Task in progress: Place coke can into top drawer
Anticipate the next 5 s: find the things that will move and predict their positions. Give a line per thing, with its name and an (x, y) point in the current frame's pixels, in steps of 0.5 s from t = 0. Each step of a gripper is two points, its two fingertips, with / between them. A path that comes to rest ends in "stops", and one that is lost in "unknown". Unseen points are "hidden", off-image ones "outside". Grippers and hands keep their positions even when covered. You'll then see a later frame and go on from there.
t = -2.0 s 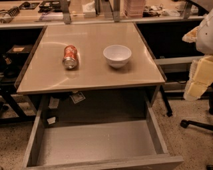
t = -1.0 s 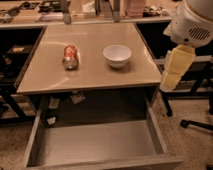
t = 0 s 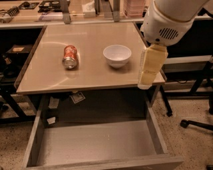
robot gripper: (143, 88)/(140, 30) (128, 88)/(128, 31) (120, 88)/(123, 33) (111, 85)/(118, 34) (102, 79)/(113, 34) (92, 78)/(107, 36) (78, 81)/(97, 41) (78, 81)/(97, 42) (72, 76)/(101, 44) (69, 71)/(102, 47) (68, 69)/(102, 46)

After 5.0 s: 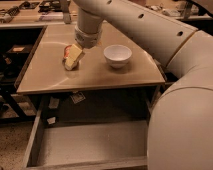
robot gripper: (68, 69)/(102, 46) (65, 64)/(101, 45) (62, 57)/(100, 42) (54, 58)/(92, 44) (48, 59)/(88, 44) (49, 60)/(88, 46) (50, 60)/(89, 47) (51, 61)/(89, 49) (54, 63)/(87, 52) (60, 64)/(83, 55) (64, 65)/(80, 57)

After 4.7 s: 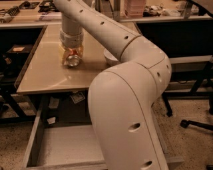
red coke can: (73, 56) (73, 55) (73, 55) (73, 56) (76, 57) (83, 65) (85, 71) (84, 77) (83, 90) (84, 101) (85, 112)
robot gripper: (63, 65)/(81, 57) (65, 64)/(80, 57) (66, 65)/(79, 58) (66, 65)/(80, 58) (68, 66)/(83, 59) (73, 74)/(90, 66) (75, 79)/(93, 71) (73, 85)/(93, 78) (71, 98)/(93, 90) (72, 109)/(94, 101) (72, 120)/(96, 112)

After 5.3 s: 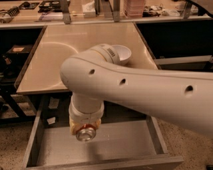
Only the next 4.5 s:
red coke can: (86, 129) (86, 139) (85, 141) (84, 142) (83, 143) (82, 144) stops
robot gripper: (73, 135)/(97, 128) (74, 145)/(97, 139) (74, 147)/(95, 140) (73, 147)/(93, 141) (73, 148)/(92, 142) (72, 148)/(92, 142) (72, 147)/(92, 141) (72, 147)/(92, 141) (65, 147)/(98, 140) (58, 146)/(104, 138)

